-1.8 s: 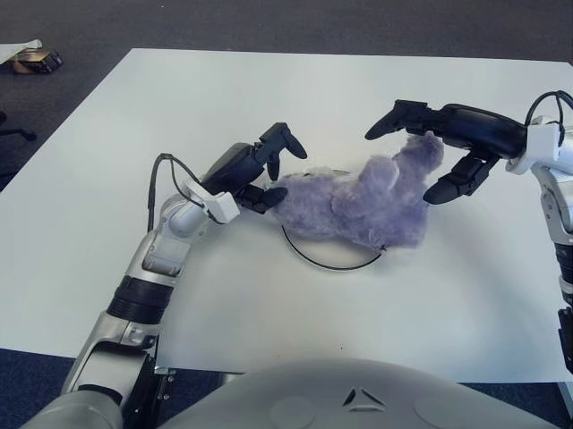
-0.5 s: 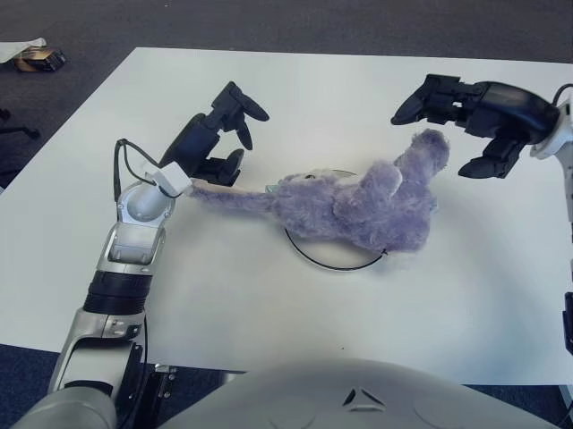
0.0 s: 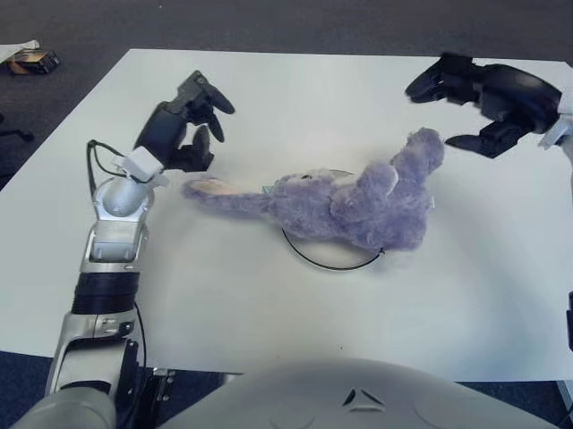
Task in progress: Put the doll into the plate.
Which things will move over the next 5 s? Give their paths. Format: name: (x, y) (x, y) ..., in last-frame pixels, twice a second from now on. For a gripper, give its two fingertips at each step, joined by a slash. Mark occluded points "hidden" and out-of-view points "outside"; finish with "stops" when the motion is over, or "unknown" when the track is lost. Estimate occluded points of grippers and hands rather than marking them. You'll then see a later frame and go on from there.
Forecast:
left gripper: (204, 126)/(234, 112) (184, 107)/(217, 92) (179, 104)/(209, 90) (174, 100)/(202, 87) (168, 97)/(195, 85) (172, 106)/(195, 98) (186, 118)/(200, 114) (195, 129)/(204, 127) (198, 134)/(205, 132) stops
right gripper: (446, 142)/(406, 93) (437, 116)/(409, 80) (445, 106)/(421, 77) (452, 96)/(432, 74) (460, 86)/(444, 72) (464, 105)/(450, 101) (460, 109)/(446, 109) (448, 118)/(438, 118) (438, 126)/(430, 125) (434, 129)/(426, 125) (433, 133)/(426, 129)

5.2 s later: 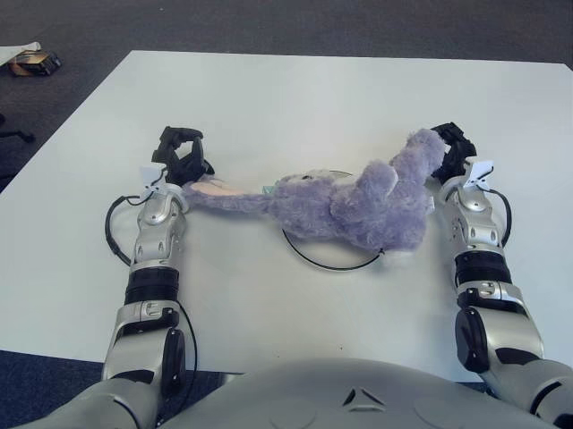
left gripper: (197, 138)/(202, 136) (199, 142)/(203, 140) (200, 144)/(205, 142) (200, 144)/(206, 143) (201, 136)/(207, 135) (203, 122)/(208, 121) (205, 114)/(209, 113) (205, 114)/(210, 114) (204, 114)/(209, 114) (204, 114)/(210, 115) (205, 116)/(212, 118)

